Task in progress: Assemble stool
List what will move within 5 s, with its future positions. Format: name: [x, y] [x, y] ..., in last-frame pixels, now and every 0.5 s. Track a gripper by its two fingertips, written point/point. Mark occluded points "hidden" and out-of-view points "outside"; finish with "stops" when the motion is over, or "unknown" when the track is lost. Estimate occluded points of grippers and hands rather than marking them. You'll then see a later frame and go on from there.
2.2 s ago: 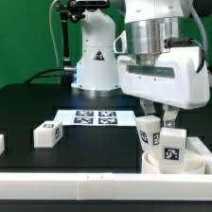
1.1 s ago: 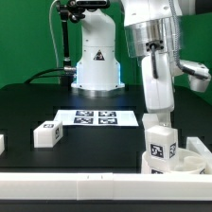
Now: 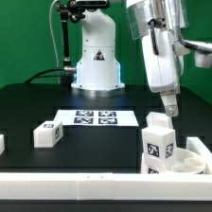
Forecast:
white tagged stool leg: [162, 134] [162, 134] [162, 134] [162, 134] [162, 134] [162, 134] [162, 134] [162, 134] [162, 134] [162, 134] [166, 135]
gripper: [176, 105]/[173, 114] [169, 103]/[190, 109] [165, 103]/[198, 106] [164, 104]/[205, 103] [164, 106]/[204, 102] [166, 110]/[190, 103] [167, 112]/[180, 104] [164, 124]/[174, 114] [164, 125]/[173, 117] [165, 124]/[171, 118] [162, 123]/[174, 119]

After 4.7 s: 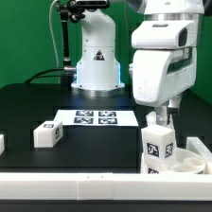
white tagged stool leg: [159, 150] [155, 148] [151, 146] [147, 143] [143, 137] [145, 132] [147, 130] stops
white tagged stool leg: [162, 134] [169, 135] [173, 135] [175, 135] [181, 135] [185, 135] [187, 136] stops
round white stool seat: [173, 165] [173, 165] [172, 165] [170, 164] [166, 161] [164, 158] stops
gripper: [165, 123]/[171, 119] [161, 123]/[176, 119] [162, 121]/[182, 120] [164, 120]/[185, 121] [171, 119]/[187, 122] [177, 118]/[187, 123] [177, 116]/[190, 124] [137, 90]/[158, 93] [132, 92]/[153, 95] [77, 91]/[103, 92] [59, 93]/[87, 93]

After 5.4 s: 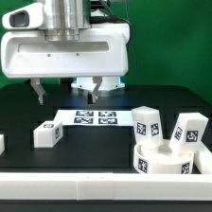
white tagged stool leg: [48, 133] [48, 133] [48, 133] [48, 133] [48, 133] [48, 133] [48, 133] [48, 133] [48, 133] [48, 133] [54, 123]
gripper: [50, 103]/[88, 103] [34, 111]/[72, 110] [17, 131]/[53, 131] [27, 134]/[61, 132] [27, 128]/[61, 125] [24, 130]/[57, 129] [28, 130]/[60, 132] [28, 130]/[60, 131] [38, 135]/[70, 136] [37, 135]/[68, 136] [41, 135]/[56, 136]

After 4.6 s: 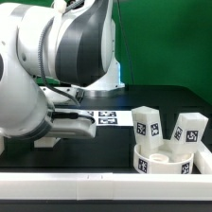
white tagged stool leg: [48, 133] [55, 120] [63, 106] [69, 95] [71, 95] [73, 98] [78, 103] [99, 103] [104, 105] [131, 108] [143, 115]
gripper: [38, 135]/[63, 136] [42, 135]/[57, 136] [55, 106]/[71, 107] [60, 96]/[77, 96] [65, 96]/[83, 96] [63, 98]/[81, 98] [68, 103]/[86, 103] [91, 100]/[111, 100] [98, 101]/[118, 100] [115, 106]/[136, 104] [119, 109]/[140, 107]

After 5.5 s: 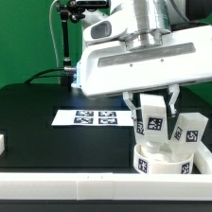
white tagged stool leg: [147, 130] [147, 130] [147, 130] [146, 130] [144, 129] [142, 129] stops
white tagged stool leg: [187, 136] [187, 136] [187, 136] [185, 135] [183, 135] [181, 135] [180, 135] stops
white tagged stool leg: [154, 122] [157, 127] [161, 130] [158, 132] [155, 133] [153, 133] [147, 135] [143, 136] stops
round white stool seat: [164, 158] [164, 158] [164, 158] [161, 158] [159, 157] [157, 157] [155, 157] stops
gripper: [142, 121]/[164, 118] [145, 125]/[167, 122] [149, 128]/[171, 125] [148, 133]/[169, 130] [147, 134]/[168, 131] [142, 132]/[162, 130] [136, 132]/[156, 131] [129, 132]/[167, 128] [125, 115]/[167, 111] [122, 112]/[165, 107] [124, 114]/[166, 107]

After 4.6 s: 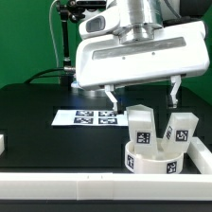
white tagged stool leg: [141, 129] [141, 129] [141, 129] [141, 129] [141, 129] [141, 129] [141, 129] [140, 130] [140, 131] [146, 131] [158, 132]
white tagged stool leg: [179, 135] [179, 135] [179, 135] [179, 135] [179, 135] [179, 135] [179, 135] [179, 136] [178, 138] [184, 140] [192, 144]
white tagged stool leg: [143, 136] [143, 136] [144, 135] [144, 135] [144, 135] [144, 135] [144, 136] [144, 137] [144, 137] [146, 136] [153, 136]
round white stool seat: [154, 157] [154, 157] [154, 157] [154, 157] [154, 157] [154, 157] [154, 157] [153, 158] [153, 160] [158, 161] [167, 162]
gripper: [123, 113]/[166, 108] [126, 114]/[168, 107] [131, 113]/[172, 104] [126, 113]/[163, 102] [131, 114]/[157, 103] [147, 118]/[153, 109] [153, 128]/[154, 117] [151, 128]/[152, 121] [151, 127]/[152, 120] [144, 127]/[155, 121] [147, 126]/[166, 121]

